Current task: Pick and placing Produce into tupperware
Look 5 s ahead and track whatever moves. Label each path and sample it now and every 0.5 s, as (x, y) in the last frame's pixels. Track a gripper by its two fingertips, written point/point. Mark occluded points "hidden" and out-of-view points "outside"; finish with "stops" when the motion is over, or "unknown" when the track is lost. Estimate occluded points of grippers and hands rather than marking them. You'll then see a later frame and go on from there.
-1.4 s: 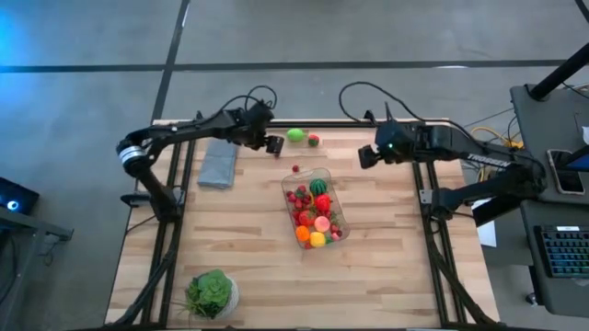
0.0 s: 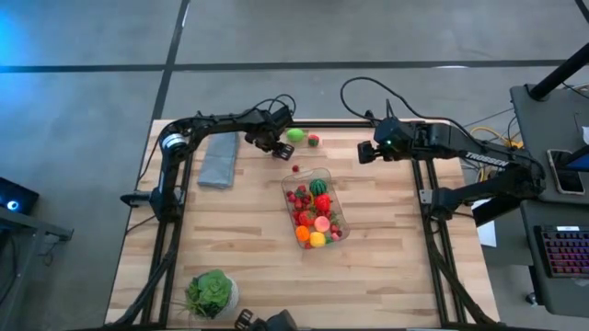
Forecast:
small dark red berry: (277, 154) (277, 154) (277, 154) (277, 154) hidden hidden hidden hidden (305, 196) stops
robot's left gripper: (271, 150)/(278, 154) (270, 152)/(276, 155) (270, 152)/(275, 155) (271, 153)/(274, 155) (290, 152)/(293, 154) (306, 182)/(309, 184) (301, 189)/(311, 195) (281, 164)/(289, 174) (279, 142)/(283, 153) (287, 157)/(288, 168) (295, 162)/(294, 173)
robot's right gripper: (360, 150)/(377, 147) (360, 150)/(377, 147) (360, 150)/(377, 147) (360, 151)/(377, 147) (359, 155)/(376, 150) (368, 166)/(385, 158) (370, 175)/(385, 164) (359, 166)/(373, 155) (338, 143)/(354, 139) (328, 138)/(344, 135) (333, 134)/(349, 130)

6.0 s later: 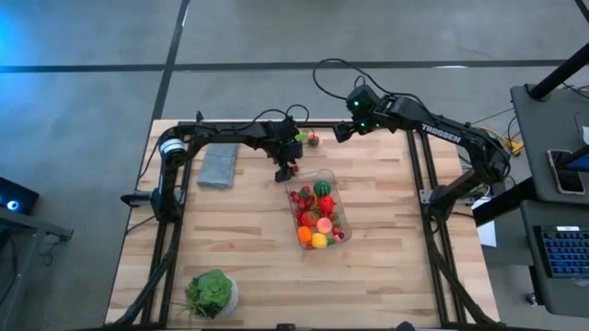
small red berry: (295, 168) (295, 168) (295, 168) (295, 168) (295, 168) (295, 168) (295, 168) (295, 167) hidden (306, 171) (314, 188)
robot's left gripper: (295, 164)/(295, 175) (294, 161)/(294, 172) (298, 159)/(297, 170) (296, 162)/(297, 173) (294, 163)/(296, 173) (294, 164)/(296, 173) (295, 165)/(296, 171) (296, 164)/(297, 169) (292, 145)/(293, 150) (306, 167)/(306, 172) (309, 198)/(311, 201)
robot's right gripper: (338, 131)/(354, 125) (338, 132)/(354, 125) (338, 132)/(354, 125) (339, 132)/(354, 125) (339, 132)/(354, 125) (339, 132)/(354, 125) (339, 132)/(354, 124) (339, 132)/(354, 124) (339, 131)/(354, 124) (344, 140)/(360, 133) (352, 149)/(366, 139)

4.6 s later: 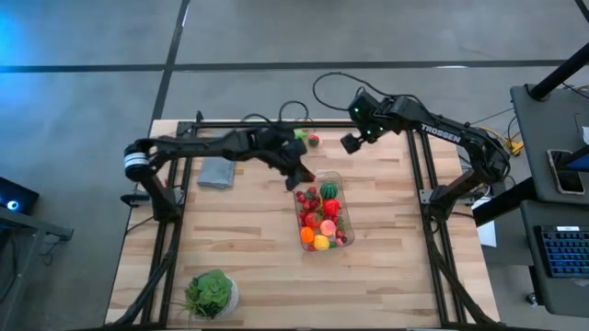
small red berry: (311, 177) (315, 191) (312, 188) (310, 186) (307, 184) stops
clear plastic container of produce: (323, 211) (325, 212) (321, 210) (319, 207) (317, 205) stops
robot's left gripper: (310, 174)/(311, 178) (310, 199)/(313, 202) (302, 178)/(310, 186) (276, 150)/(285, 161) (255, 127)/(265, 138) (252, 119)/(262, 130) (251, 111)/(262, 121) (252, 111)/(262, 121) (252, 111)/(262, 121) (252, 113)/(262, 123) (249, 126)/(260, 134)
robot's right gripper: (348, 144)/(363, 136) (352, 150)/(366, 139) (351, 147)/(364, 136) (323, 151)/(336, 144) (310, 146)/(323, 139) (310, 142)/(323, 136) (313, 140)/(324, 135) (314, 142)/(324, 138) (318, 143)/(326, 139) (311, 147)/(317, 142) (313, 176)/(316, 167)

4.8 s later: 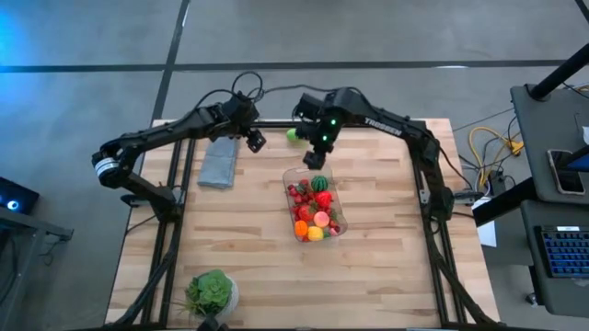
green lime: (295, 135) (295, 135) (296, 135) (297, 135) (298, 135) (296, 135) (299, 135) (310, 136) (321, 136) stops
robot's left gripper: (249, 122)/(259, 132) (252, 129)/(263, 137) (258, 131)/(268, 139) (284, 129)/(292, 138) (290, 122)/(296, 132) (288, 126)/(291, 137) (291, 129)/(294, 140) (292, 132)/(295, 143) (295, 124)/(298, 136) (305, 118)/(316, 125) (309, 128)/(321, 132)
robot's right gripper: (311, 166)/(315, 159) (315, 191)/(317, 180) (315, 172)/(324, 151) (358, 137)/(377, 125) (371, 147)/(392, 137) (382, 138)/(403, 130) (401, 127)/(422, 121) (406, 126)/(427, 121) stops

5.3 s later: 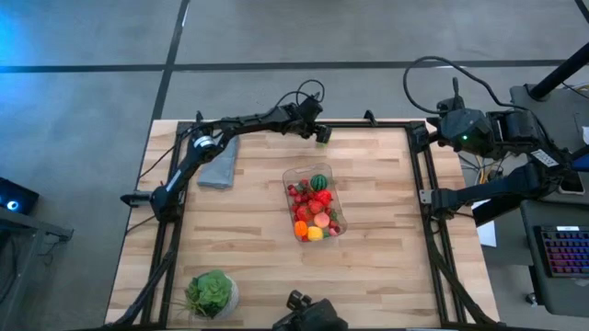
robot's left gripper: (311, 131)/(323, 135) (316, 127)/(328, 130) (314, 135)/(326, 138) (323, 117)/(333, 124) (323, 108)/(334, 110) (313, 124)/(325, 126) (294, 114)/(306, 120) (254, 114)/(267, 120) (244, 124)/(256, 128) stops
robot's right gripper: (406, 127)/(427, 120) (406, 128)/(427, 119) (406, 129)/(427, 118) (406, 129)/(427, 118) (406, 128)/(427, 118) (406, 126)/(427, 118) (368, 128)/(387, 123) (328, 129)/(343, 127) (318, 133)/(334, 130) (318, 139)/(334, 136) (320, 139)/(335, 137)

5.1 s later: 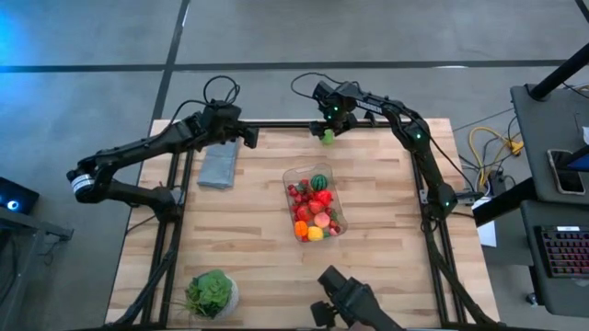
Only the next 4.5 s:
green lime: (327, 136) (328, 140) (329, 143) (323, 158) (308, 191) (304, 194) stops
robot's left gripper: (245, 123)/(258, 129) (245, 123)/(258, 129) (246, 123)/(258, 129) (251, 128)/(262, 135) (257, 156)/(264, 162) (240, 171)/(247, 176) (243, 174)/(248, 183) (230, 172)/(227, 186) (222, 184)/(216, 198) (233, 193)/(229, 205)
robot's right gripper: (320, 139)/(335, 137) (323, 141)/(334, 139) (323, 141)/(333, 137) (322, 163)/(330, 154) (319, 185)/(324, 172) (307, 197)/(316, 178) (309, 170)/(326, 152) (331, 175)/(339, 154) (346, 189)/(345, 174) (367, 192)/(364, 179)

